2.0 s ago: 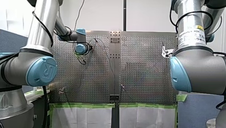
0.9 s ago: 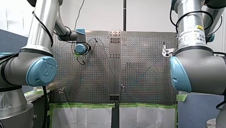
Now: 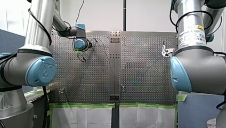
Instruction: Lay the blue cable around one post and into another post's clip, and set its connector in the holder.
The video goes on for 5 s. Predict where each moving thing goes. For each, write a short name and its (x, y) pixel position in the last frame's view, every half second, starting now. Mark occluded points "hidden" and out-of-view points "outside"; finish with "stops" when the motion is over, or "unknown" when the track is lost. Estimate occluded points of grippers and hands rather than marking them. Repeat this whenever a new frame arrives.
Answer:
robot's left gripper: (90, 45) (90, 43) (89, 43) (91, 40) (88, 39) (87, 34) (90, 28) (92, 31) (92, 35) (91, 37) (93, 36)

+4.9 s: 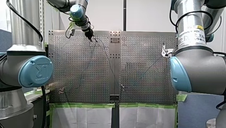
robot's left gripper: (92, 37) (93, 34) (93, 31) (92, 32) (92, 32) (91, 33) (90, 33) (90, 33) (90, 35) (93, 40) (94, 57)

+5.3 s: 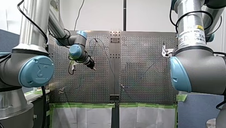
robot's left gripper: (94, 66) (92, 72) (88, 77) (85, 81) (84, 82) (90, 71) (90, 67) (90, 65) (89, 65) stops

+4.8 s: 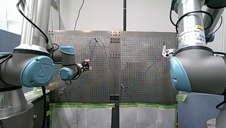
robot's left gripper: (88, 65) (88, 65) (88, 66) (87, 66) (87, 66) (87, 66) (87, 67) (88, 71) (94, 74) (101, 77) (105, 79)
robot's right gripper: (169, 54) (170, 54) (171, 54) (172, 55) (172, 55) (172, 56) (164, 58) (155, 63) (148, 65) (142, 70) (136, 75)

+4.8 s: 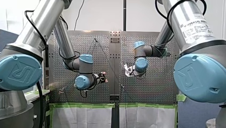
robot's left gripper: (104, 78) (102, 80) (93, 82) (89, 82) stops
robot's right gripper: (139, 73) (129, 79) (130, 84) (133, 80) stops

